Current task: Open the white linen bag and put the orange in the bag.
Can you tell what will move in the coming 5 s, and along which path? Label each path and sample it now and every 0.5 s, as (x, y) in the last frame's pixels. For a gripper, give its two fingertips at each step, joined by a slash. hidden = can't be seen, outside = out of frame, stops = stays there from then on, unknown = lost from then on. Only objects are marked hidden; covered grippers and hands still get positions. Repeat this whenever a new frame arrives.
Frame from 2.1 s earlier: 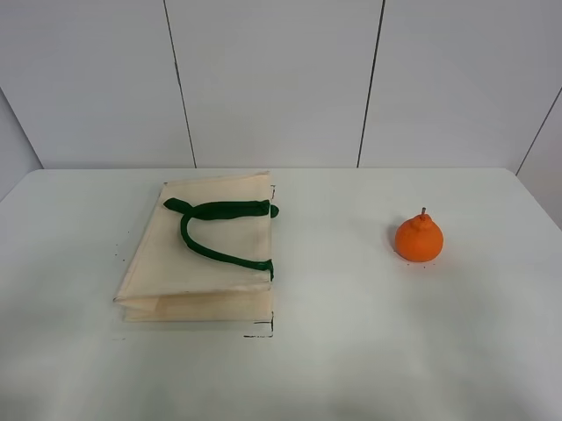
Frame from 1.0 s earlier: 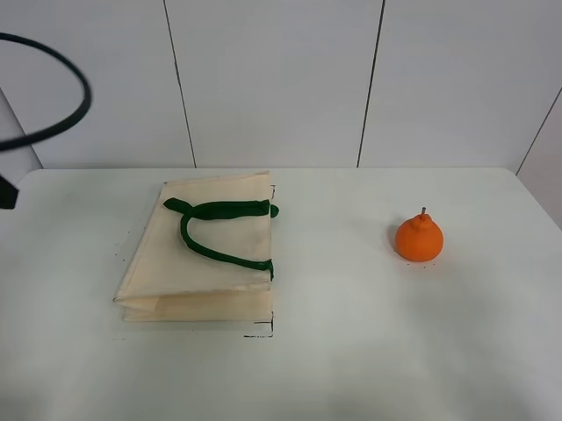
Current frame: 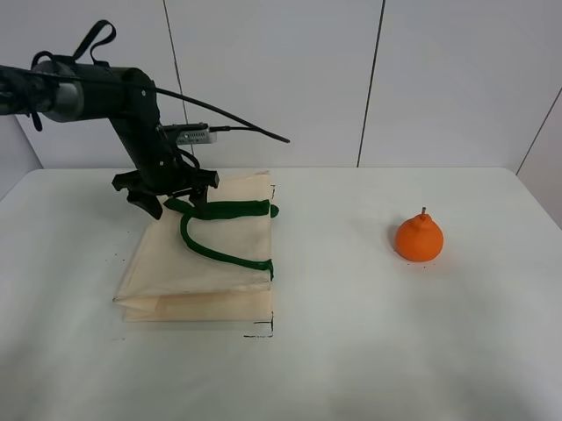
white linen bag with green handles: (203, 250) (203, 250) (203, 250) (203, 248) (206, 240) (213, 225) (223, 222) (223, 222) (223, 222) (220, 219) (215, 211)
orange with stem: (419, 239) (419, 239) (419, 239) (419, 239) (419, 239) (419, 239) (419, 239) (419, 239) (419, 239) (416, 229) (373, 176)
left gripper: (158, 218)/(201, 214) (169, 240)/(209, 238) (175, 245)/(202, 244) (179, 211)/(185, 211) (168, 127)/(174, 127) (171, 58)/(177, 60) (171, 55)/(177, 57) (171, 55)/(177, 57) (169, 55)/(176, 57) (167, 50)/(173, 52) (160, 38)/(166, 40)
right gripper: outside outside outside outside outside outside (453, 222)/(519, 212) (413, 210)/(464, 201) (404, 235)/(444, 226) (407, 234)/(426, 222) (368, 179)/(384, 166)

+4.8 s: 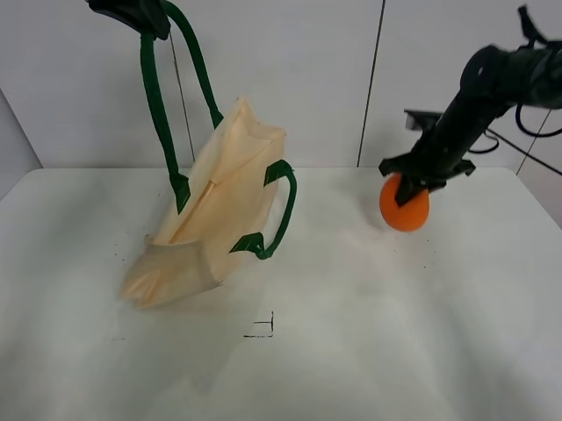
white linen bag with green handles: (213, 210) (218, 213) (217, 214) (217, 217) (221, 224) (225, 225) stops
orange with stem: (404, 203) (306, 118) (248, 174) (225, 190) (214, 224) (210, 241) stops
right gripper: (400, 205)/(414, 193) (300, 123)/(320, 109) (243, 178)/(259, 164) (221, 193)/(236, 179) (220, 208)/(255, 191) (251, 201)/(297, 179) (340, 171)/(387, 158) (385, 168)/(434, 158) (443, 187)/(505, 174) outside outside

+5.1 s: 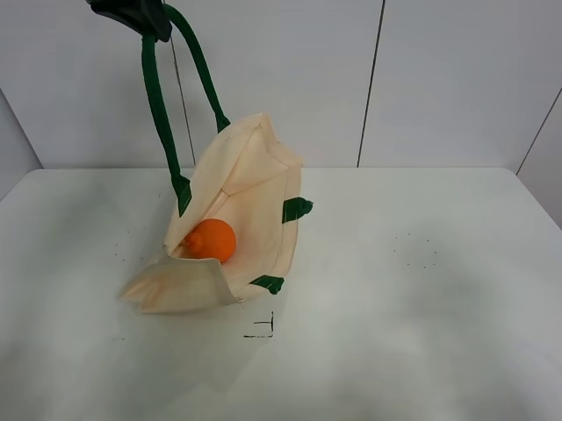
white linen bag with green handles: (227, 224) (228, 228) (235, 248) (234, 259) stops
orange with stem: (210, 241) (211, 243) (218, 250) hidden hidden hidden hidden hidden hidden hidden hidden
left gripper: (162, 40)/(168, 42) (164, 51)/(170, 53) (180, 113)/(189, 113) (220, 192)/(239, 192) (176, 194)/(219, 200) (126, 191)/(173, 196) (75, 196)/(126, 196) (18, 207)/(81, 208) outside outside outside

